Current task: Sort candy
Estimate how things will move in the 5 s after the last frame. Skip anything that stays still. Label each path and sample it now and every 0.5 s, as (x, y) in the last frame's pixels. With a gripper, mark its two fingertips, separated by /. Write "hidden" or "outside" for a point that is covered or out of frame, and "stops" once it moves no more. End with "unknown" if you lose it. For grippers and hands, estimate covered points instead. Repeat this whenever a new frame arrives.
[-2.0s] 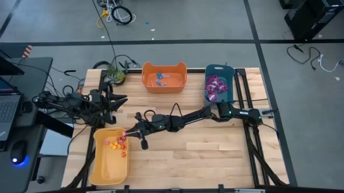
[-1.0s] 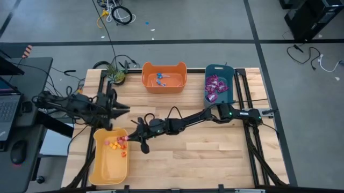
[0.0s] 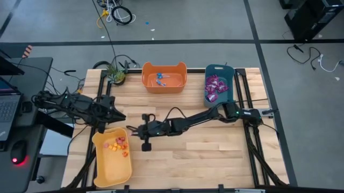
pink wrapped candy: (132, 133) (140, 115) (138, 110) (138, 109) (135, 109) (136, 108) (136, 108) (137, 107) hidden hidden hidden
robot's left gripper: (126, 117)/(125, 119) (128, 118)/(128, 120) (134, 117)/(133, 122) (134, 106)/(135, 113) (136, 107)/(137, 114) (136, 106)/(137, 112) (137, 108)/(137, 109) (137, 107)/(137, 107) (130, 108)/(130, 108) (110, 131)/(110, 131) (110, 132)/(110, 132)
robot's right gripper: (131, 135)/(131, 134) (140, 116)/(140, 115) (139, 110)/(139, 110) (141, 107)/(141, 107) (137, 108)/(137, 108) (137, 108)/(137, 108) (138, 108)/(138, 107) (138, 107)/(139, 104) (147, 104)/(148, 100) (150, 106)/(151, 102) (148, 104)/(149, 100)

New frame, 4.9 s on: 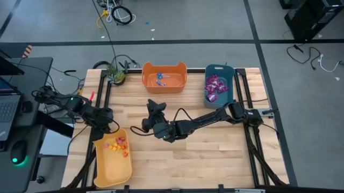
pink wrapped candy: hidden (112, 133) (117, 139) (117, 140) (117, 140) (117, 140) (117, 140) (118, 138) (119, 134) (122, 132) (122, 130)
yellow plastic bin: (112, 157) (112, 157) (112, 157) (112, 157) (112, 157) (112, 157) (112, 156) (112, 154) (113, 150) (114, 146) (114, 145)
robot's left gripper: (110, 132)/(110, 132) (111, 132)/(111, 134) (113, 132)/(113, 134) (114, 132)/(113, 136) (118, 135)/(116, 139) (117, 137)/(117, 137) (119, 132)/(119, 132) (119, 130)/(119, 130) (122, 125)/(122, 125) (124, 120)/(124, 120) (125, 129)/(125, 129)
robot's right gripper: (148, 104)/(149, 100) (147, 104)/(149, 100) (147, 104)/(149, 100) (147, 104)/(148, 100) (150, 101)/(151, 98) (161, 92)/(163, 88) (169, 98)/(170, 95) (173, 103)/(173, 102) stops

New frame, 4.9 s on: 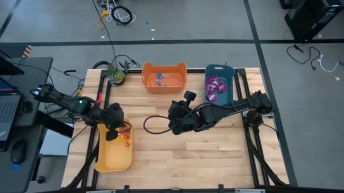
pink wrapped candy: (122, 130) hidden hidden hidden hidden hidden hidden hidden (132, 115) stops
yellow plastic bin: (114, 145) (114, 145) (115, 144) (116, 141) (119, 137) (122, 132) (125, 129) stops
robot's left gripper: (126, 125)/(126, 125) (126, 129)/(126, 129) (129, 124)/(129, 124) (130, 120)/(130, 120) (132, 116)/(132, 116) (136, 111)/(136, 111) (139, 104)/(139, 104) (134, 107)/(134, 107) (119, 144)/(119, 144) (117, 124)/(117, 124) (118, 115)/(118, 115)

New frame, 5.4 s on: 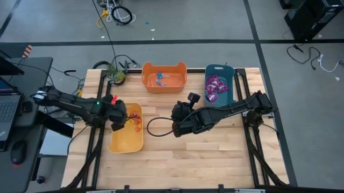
orange plastic bin: (164, 78) (164, 78) (164, 78) (164, 78) (164, 78) (164, 78) (164, 78) (165, 80) (165, 83) stops
robot's left gripper: (119, 113)/(119, 113) (119, 107)/(119, 107) (118, 104)/(118, 104) (118, 101)/(118, 101) (119, 99)/(119, 99) (123, 103)/(123, 103) (127, 103)/(127, 103) stops
robot's right gripper: (179, 102)/(179, 102) (179, 102)/(179, 102) (179, 102)/(179, 102) (179, 102)/(179, 102) (179, 89)/(179, 89) (172, 77)/(172, 77) (178, 84)/(178, 84) (176, 90)/(176, 90) (173, 97)/(173, 97) (170, 100)/(170, 100) (170, 93)/(170, 93)

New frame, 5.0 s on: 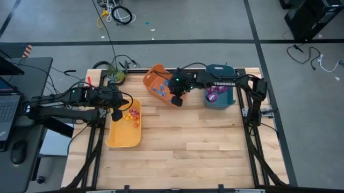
orange plastic bin: (165, 86) (164, 87) (164, 89) (163, 91) (163, 92) (163, 92) (166, 93) (170, 96) (172, 101) (174, 106) (175, 111)
robot's right gripper: (170, 93)/(170, 93) (170, 99)/(170, 99) (165, 105)/(165, 105) (162, 108)/(162, 108) (171, 106)/(171, 106) (172, 109)/(172, 109) (178, 106)/(178, 106) (177, 114)/(177, 114) (175, 120)/(175, 120) (176, 128)/(176, 128) (176, 134)/(176, 134)

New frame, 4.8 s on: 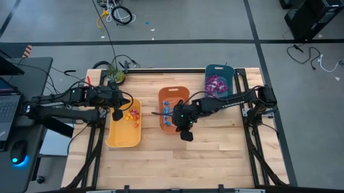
orange plastic bin: (175, 110) (175, 113) (176, 114) (176, 114) (176, 114) (175, 114) (171, 113) (171, 113) (165, 114) (162, 115) (161, 115)
robot's right gripper: (177, 132)/(177, 132) (175, 137)/(175, 137) (178, 133)/(178, 133) (189, 113)/(189, 113) (195, 112)/(195, 112) (190, 113)/(190, 113) (186, 110)/(186, 110) (185, 109)/(185, 109) (179, 112)/(179, 112) (176, 111)/(176, 111) (180, 115)/(180, 115)

